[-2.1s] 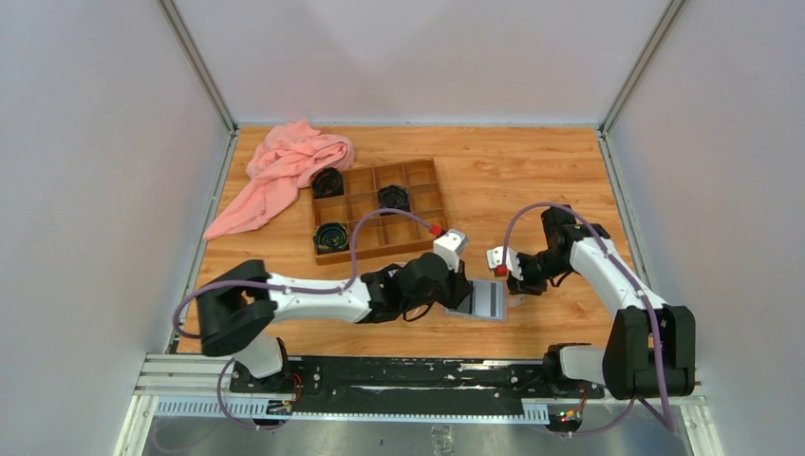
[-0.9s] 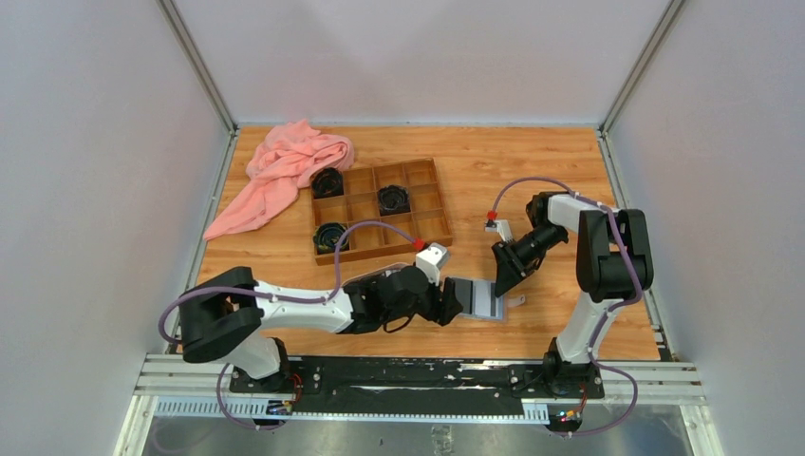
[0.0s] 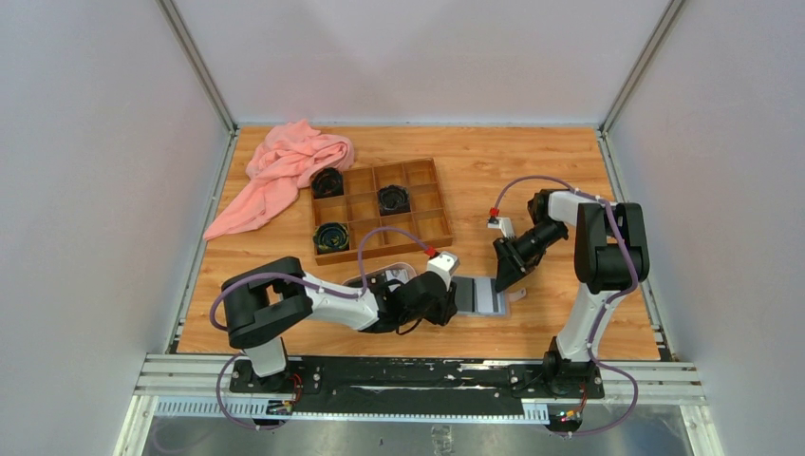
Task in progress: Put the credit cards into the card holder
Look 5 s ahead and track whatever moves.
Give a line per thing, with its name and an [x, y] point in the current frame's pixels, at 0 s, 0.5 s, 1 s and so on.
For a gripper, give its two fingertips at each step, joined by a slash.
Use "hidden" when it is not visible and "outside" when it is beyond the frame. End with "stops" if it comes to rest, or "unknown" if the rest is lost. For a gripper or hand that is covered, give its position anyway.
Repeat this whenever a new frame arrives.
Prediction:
robot's left gripper: [450, 305]/[456, 309] [454, 306]/[460, 309] [457, 307]/[463, 309] [454, 298]/[467, 303] [469, 302]/[492, 311] [472, 297]/[497, 305] [471, 294]/[492, 299] [466, 298]/[478, 300] [469, 293]/[469, 293] [462, 284]/[462, 284] [453, 272]/[460, 273]
robot's right gripper: [496, 290]/[501, 288] [494, 284]/[499, 282] [491, 282]/[493, 282] [490, 282]/[491, 282] [488, 281]/[490, 281] [483, 284]/[485, 284] [480, 281]/[482, 281] [486, 278]/[489, 276] [499, 271]/[502, 263] [496, 269]/[498, 258] [492, 277]/[493, 265]

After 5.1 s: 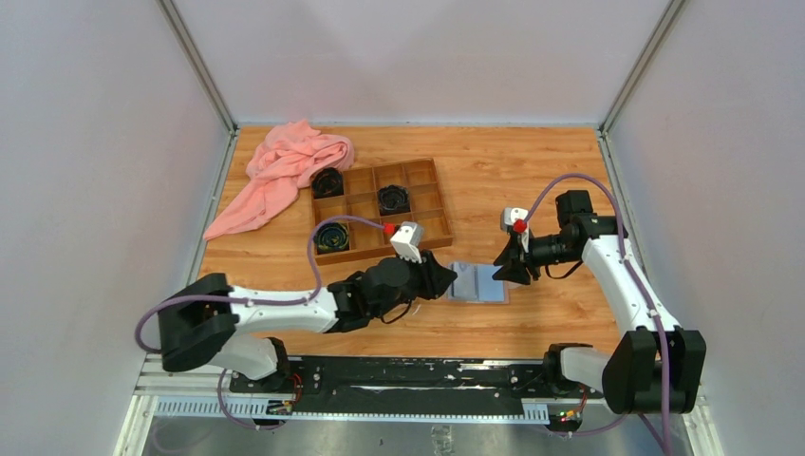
robot's left gripper: [448, 270]/[456, 272] [379, 263]/[411, 269] [382, 274]/[411, 277] [383, 276]/[410, 278] [386, 276]/[407, 277] [385, 281]/[406, 280] [392, 276]/[401, 275] [399, 272]/[399, 272] [396, 271]/[396, 271] [384, 266]/[384, 266] [403, 263]/[403, 263]
robot's right gripper: [492, 277]/[493, 265] [491, 278]/[491, 266] [492, 275]/[494, 265] [493, 276]/[495, 267] [494, 277]/[496, 267] [494, 277]/[496, 267] [494, 275]/[497, 265] [494, 275]/[497, 265] [481, 278]/[482, 270] [454, 269]/[454, 261] [441, 269]/[440, 263]

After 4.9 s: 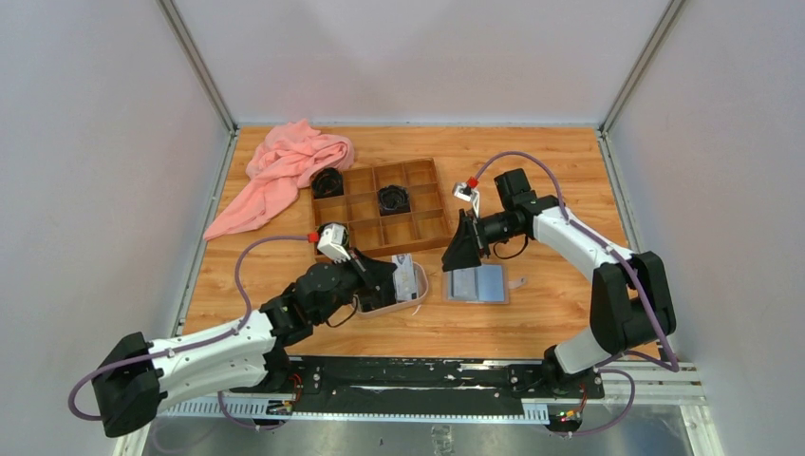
white credit card: [404, 276] [429, 270] [434, 271] [444, 268] [444, 270] [445, 270] [448, 280] [447, 282] [451, 282] [474, 267] [479, 265]
robot's left gripper: [394, 263]/[394, 263] [419, 259]/[419, 259] [422, 259]/[424, 259] [411, 270]/[423, 285] [444, 288]/[447, 295] [446, 284]/[446, 284] [445, 294]/[445, 294] [443, 296]/[443, 296] [427, 280]/[434, 291] [403, 270]/[421, 283] [421, 279]/[444, 294]
robot's right gripper: [442, 268]/[441, 261] [438, 267]/[438, 261] [434, 268]/[434, 268] [444, 266]/[444, 266] [445, 267]/[445, 267] [446, 268]/[445, 267] [452, 269]/[449, 262] [454, 275]/[453, 271] [461, 270]/[461, 270] [489, 258]/[489, 258] [491, 259]/[491, 259]

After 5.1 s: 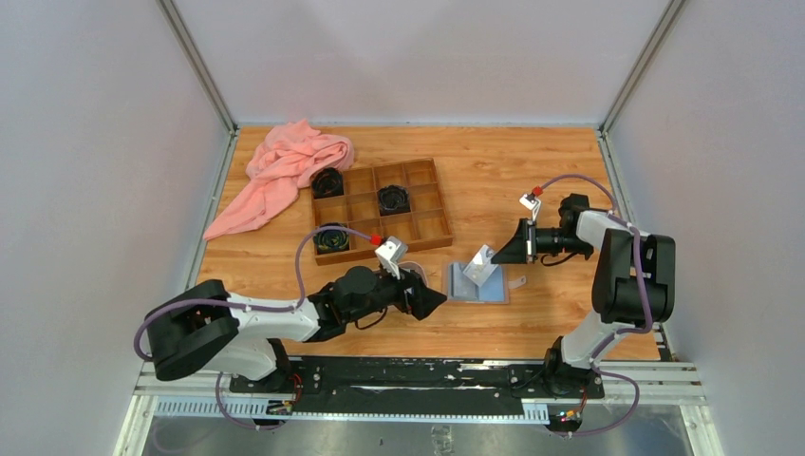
white credit card: [479, 265] [491, 266] [491, 269] [491, 271] [488, 272] [480, 277] [475, 281] [471, 285] [466, 287] stops
robot's left gripper: [423, 279]/[446, 295] [447, 277]/[461, 285] [462, 282]/[468, 285] [454, 282]/[456, 282] [454, 282]/[456, 283] [455, 283]/[458, 283] [455, 283]/[458, 283] [454, 281]/[457, 282] [454, 282]/[458, 283] [454, 283]/[461, 285] [470, 285]/[477, 288]
robot's right gripper: [492, 259]/[492, 259] [504, 259]/[504, 259] [503, 265]/[503, 265] [502, 264]/[502, 264] [500, 266]/[500, 266] [492, 270]/[492, 270] [485, 272]/[485, 272] [485, 276]/[485, 276] [482, 278]/[482, 278] [473, 278]/[473, 278] [471, 274]/[471, 274]

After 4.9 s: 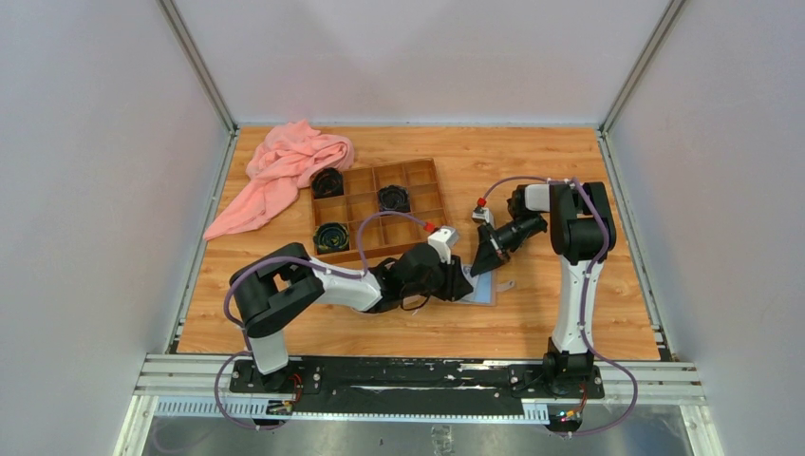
robot's left gripper: [466, 285]/[472, 288] [486, 289]/[493, 292] [478, 284]/[489, 288] [477, 281]/[488, 285] [477, 281]/[488, 285] [475, 271]/[488, 279] [433, 261]/[447, 269] [433, 267]/[448, 273] [440, 268]/[454, 273] stops
robot's right gripper: [471, 274]/[471, 274] [470, 274]/[471, 274] [470, 273]/[470, 273] [470, 269]/[472, 271] [479, 256]/[484, 256] [494, 248]/[505, 233] [486, 264]/[487, 263] [480, 279]/[481, 278] [478, 281]/[479, 281] [474, 280]/[475, 280] [468, 278]/[469, 278]

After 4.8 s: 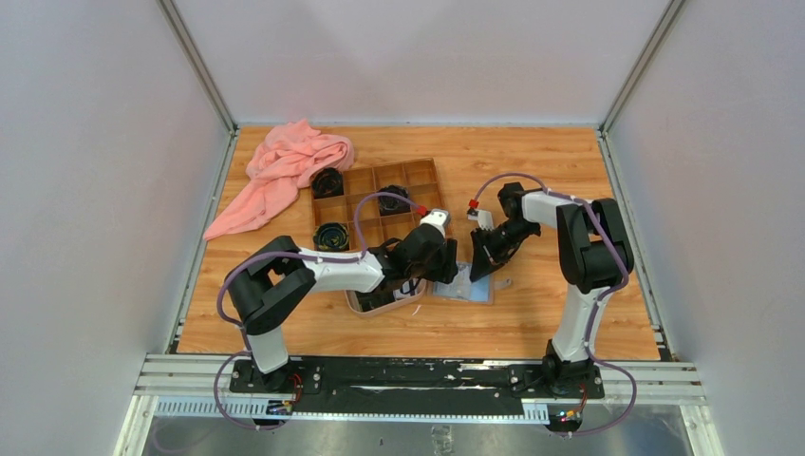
pale oval card tray: [386, 288] [386, 288] [383, 290] [379, 293] [375, 295] [371, 296] stops
robot's left gripper: [437, 264]/[456, 269] [438, 264]/[457, 268] [439, 264]/[458, 268] [431, 268]/[452, 272] [429, 271]/[449, 275] [422, 274]/[435, 277] [418, 275]/[422, 275] [425, 281]/[427, 282] [427, 284]/[429, 285] stops
robot's right gripper: [471, 279]/[472, 279] [464, 275]/[465, 275] [458, 271]/[459, 272] [454, 273]/[455, 274] [455, 271]/[457, 272] [466, 266]/[466, 266] [464, 276]/[464, 276] [458, 280]/[458, 280] [449, 285]/[449, 285] [462, 280]/[462, 280] [464, 281]/[464, 281]

